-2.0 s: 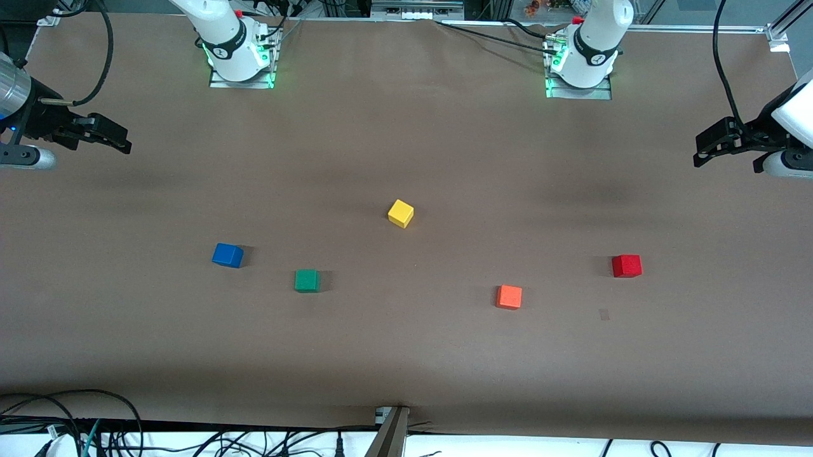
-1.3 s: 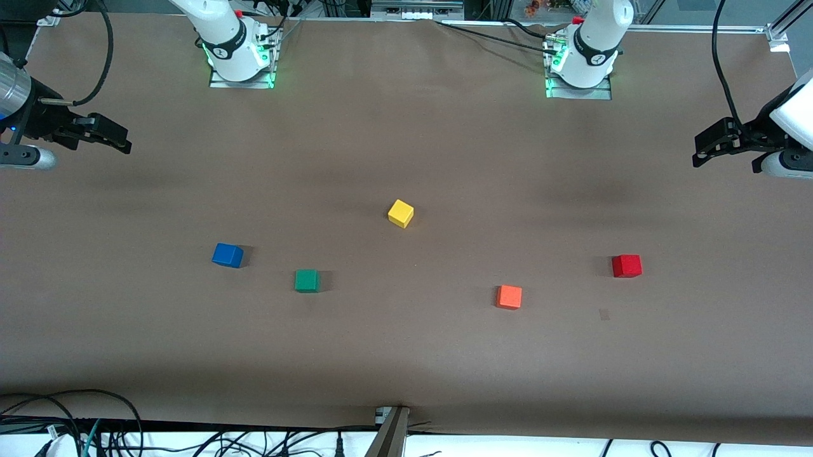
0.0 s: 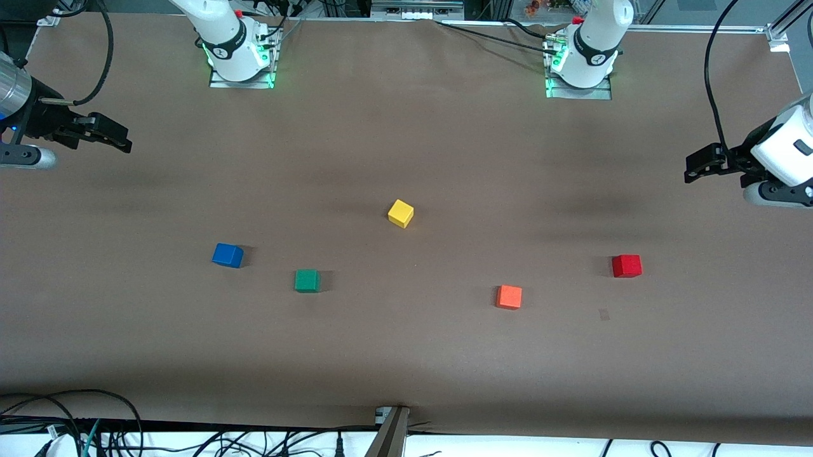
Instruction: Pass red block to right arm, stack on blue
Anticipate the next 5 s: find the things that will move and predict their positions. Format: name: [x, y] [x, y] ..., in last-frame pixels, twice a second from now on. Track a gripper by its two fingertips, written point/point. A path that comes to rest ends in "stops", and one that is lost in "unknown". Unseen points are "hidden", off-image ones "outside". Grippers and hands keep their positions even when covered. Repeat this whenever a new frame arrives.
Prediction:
robot's left gripper: [687, 178]/[738, 182] [680, 188]/[729, 192] [667, 211]/[711, 214] [652, 240]/[692, 239] [627, 257]/[663, 256] [621, 265]/[656, 265] [618, 266]/[652, 267] [618, 266]/[648, 267] [622, 266]/[641, 267] [625, 266]/[644, 271] [635, 269]/[654, 280]

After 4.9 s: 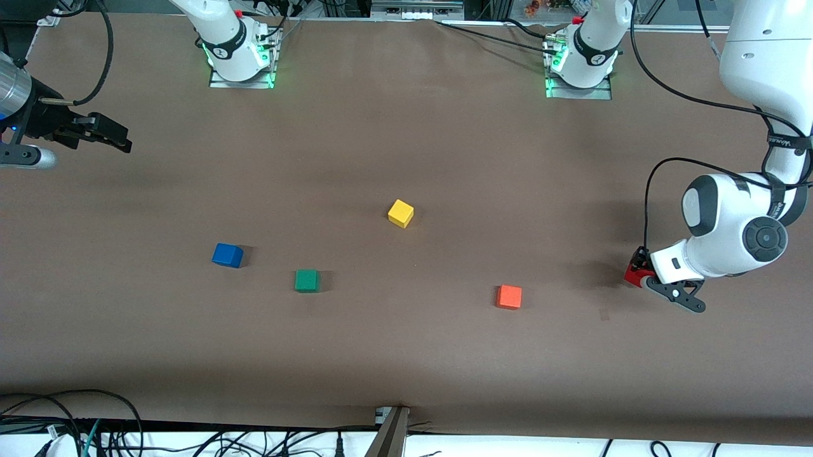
red block: [638, 273] [634, 276] [611, 267] [568, 251] [514, 229] [434, 196] [361, 176] [333, 174] [323, 175] stops
robot's left gripper: [633, 268]/[652, 279] [634, 269]/[651, 285] [614, 258]/[624, 277] [576, 239]/[579, 261] [525, 220]/[524, 245] [443, 189]/[437, 216] [373, 162]/[365, 191] [337, 161]/[332, 191] stops
robot's right gripper: [79, 144]/[127, 148] [79, 144]/[127, 148] [80, 144]/[128, 148] [81, 144]/[129, 148] [81, 144]/[129, 148] [88, 140]/[135, 144] [163, 149]/[196, 147] [235, 160]/[244, 158] [259, 173]/[253, 180] [287, 177]/[284, 185] [311, 177]/[308, 183]

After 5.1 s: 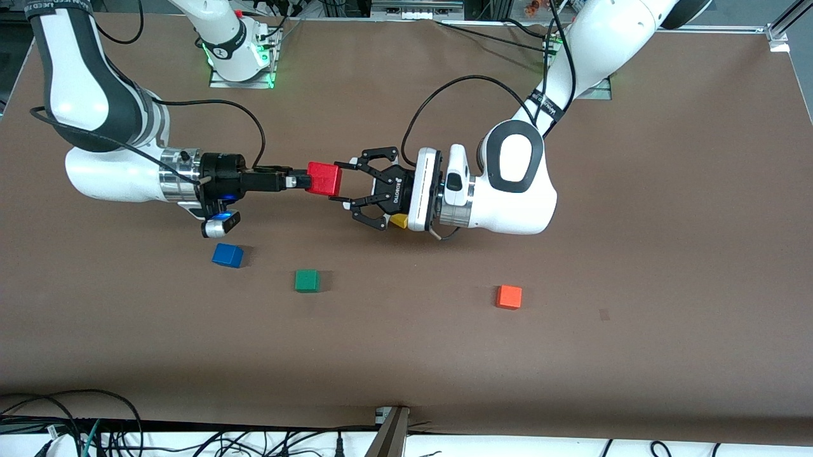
red block: [323, 179] [323, 179] [323, 180] [322, 181] [320, 182] [300, 190] [255, 217] [236, 232] [229, 240] [221, 249] [218, 251]
robot's left gripper: [334, 166]/[330, 196] [334, 167]/[330, 196] [335, 167]/[330, 197] [339, 163]/[332, 204] [362, 173]/[355, 225] [449, 210]/[442, 260] [541, 220]/[533, 266] [638, 214]/[641, 261] [717, 198]/[742, 244] [734, 176]/[774, 215] [731, 177]/[783, 203]
robot's right gripper: [314, 176]/[312, 182] [327, 174]/[326, 179] [333, 179]/[333, 179] [333, 179]/[333, 180] [329, 180]/[331, 180] [302, 188]/[314, 185] [253, 215]/[272, 211] [206, 247]/[227, 243] [209, 253]/[229, 250] [208, 253]/[228, 249] [200, 253]/[232, 248]

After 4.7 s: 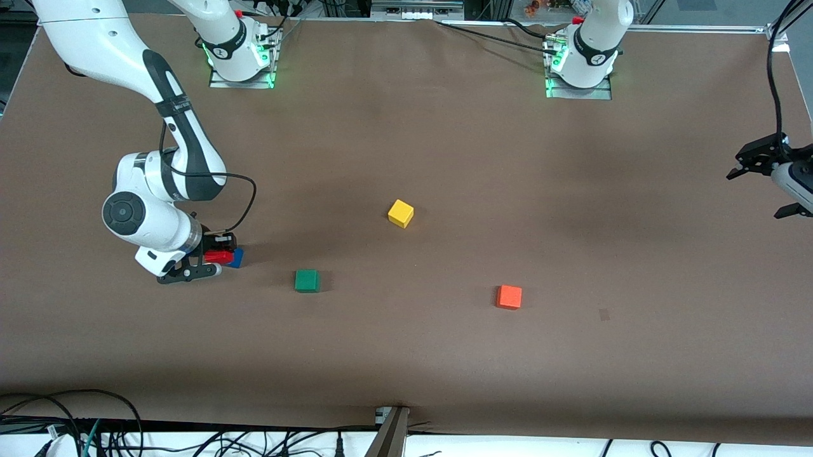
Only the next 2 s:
robot's left gripper: [731, 176]/[775, 211] [735, 173]/[788, 198] [696, 162]/[751, 186] [693, 146]/[749, 166] [676, 132]/[732, 142]
robot's right gripper: [209, 252]/[229, 249] [196, 254]/[230, 249] [147, 232]/[190, 227] [60, 194]/[117, 191] [70, 170]/[122, 175]

